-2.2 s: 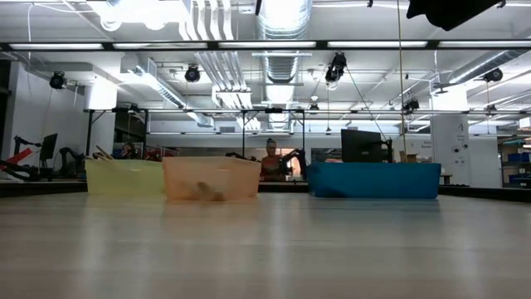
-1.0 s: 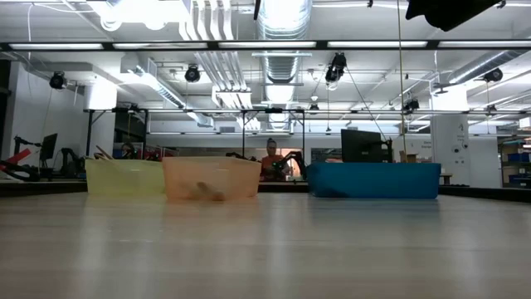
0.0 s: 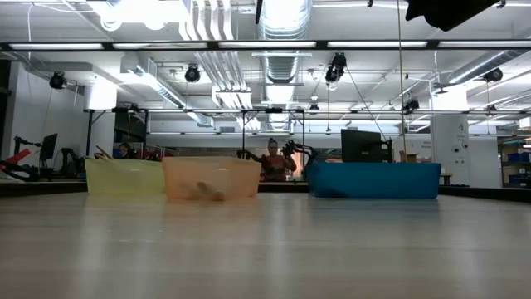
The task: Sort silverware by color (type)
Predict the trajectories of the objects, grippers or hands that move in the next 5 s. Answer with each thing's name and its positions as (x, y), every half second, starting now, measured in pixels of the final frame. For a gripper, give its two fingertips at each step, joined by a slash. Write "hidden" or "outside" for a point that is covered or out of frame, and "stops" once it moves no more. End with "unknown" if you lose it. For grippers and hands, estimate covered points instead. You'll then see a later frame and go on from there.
gold spoon: (261, 1) (265, 1) (249, 7) (226, 21) (192, 37) (174, 69) (156, 102) (134, 125) (111, 143) (106, 153) (106, 155)
robot's left gripper: outside outside outside outside (207, 18)/(207, 18) (184, 82)/(184, 82) (161, 106)/(161, 106) (127, 137)/(127, 137) (120, 149)/(120, 149) (120, 155)/(120, 155) (121, 162)/(121, 162)
robot's right gripper: outside outside outside outside outside outside outside outside (265, 2)/(270, 5) (265, 19)/(271, 20) (266, 28)/(271, 29)

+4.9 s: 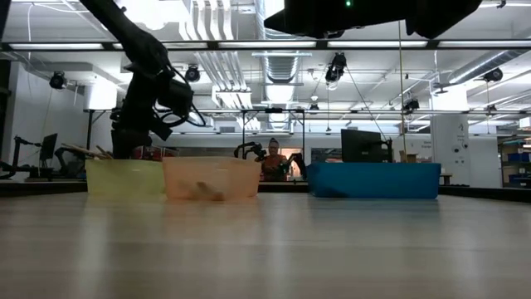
gold spoon: (104, 157) (116, 147) (116, 148) (117, 153) (119, 159) (119, 159) (119, 160) (119, 162) stops
robot's left gripper: (117, 163)/(117, 163) (128, 153)/(128, 153) (126, 154)/(126, 154) (129, 155)/(129, 155) (131, 162)/(131, 162) (132, 163)/(132, 163) (132, 164)/(132, 164) (127, 167)/(127, 167) (125, 168)/(125, 168) (124, 167)/(125, 168) (122, 159)/(123, 160)
robot's right gripper: (265, 26)/(271, 27) (267, 39)/(273, 39) (270, 47)/(275, 46) stops

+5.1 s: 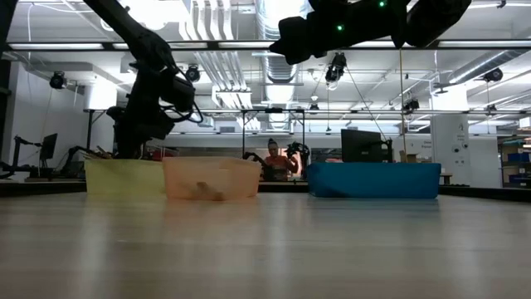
robot's left gripper: (121, 158)/(123, 159) (137, 140)/(140, 142) (158, 109)/(162, 109) (150, 103)/(151, 102) (146, 110)/(146, 108) (137, 95)/(136, 92) (126, 65)/(121, 60) (127, 44)/(121, 37) (120, 91)/(121, 89) (124, 125)/(124, 125) (123, 145)/(123, 146)
robot's right gripper: (271, 50)/(274, 49) (271, 50)/(274, 49) (270, 49)/(274, 48) (263, 39)/(266, 39) (266, 23)/(269, 23) (278, 7)/(280, 9) outside/(287, 4) outside/(296, 4) outside/(296, 3) (305, 43)/(307, 45) (311, 58)/(312, 59)

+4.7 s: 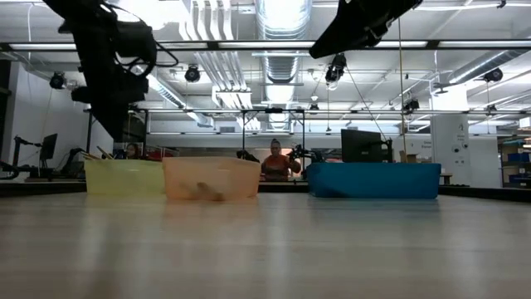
robot's left gripper: (118, 138)/(118, 138) (120, 150)/(122, 152) (108, 154)/(113, 158) (99, 152)/(102, 155) (100, 152)/(103, 155) (105, 145)/(109, 148) (95, 150)/(99, 153) (89, 153)/(92, 156) (84, 155)/(87, 158) stops
robot's right gripper: (310, 55)/(312, 56) (307, 60)/(308, 60) (307, 73)/(308, 73) stops

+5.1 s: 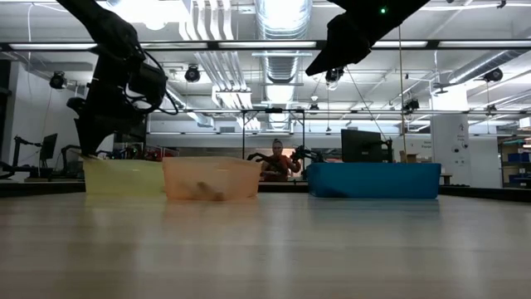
robot's left gripper: (86, 155)/(86, 156) (91, 151)/(92, 151) (94, 150)/(94, 150) (96, 150)/(97, 151) (95, 145)/(100, 147) (146, 71)/(150, 66) (133, 49)/(126, 42) (117, 50)/(115, 48) (115, 54)/(115, 54) (119, 83)/(119, 83) (125, 92)/(125, 92)
robot's right gripper: (307, 74)/(308, 73) (307, 74)/(308, 73) (307, 74)/(308, 73) (307, 75)/(309, 74) (307, 75)/(309, 74) (311, 87)/(312, 86) (330, 103)/(330, 103) (375, 64)/(374, 67) (400, 50)/(398, 53) (410, 69)/(409, 72) (410, 97)/(411, 100)

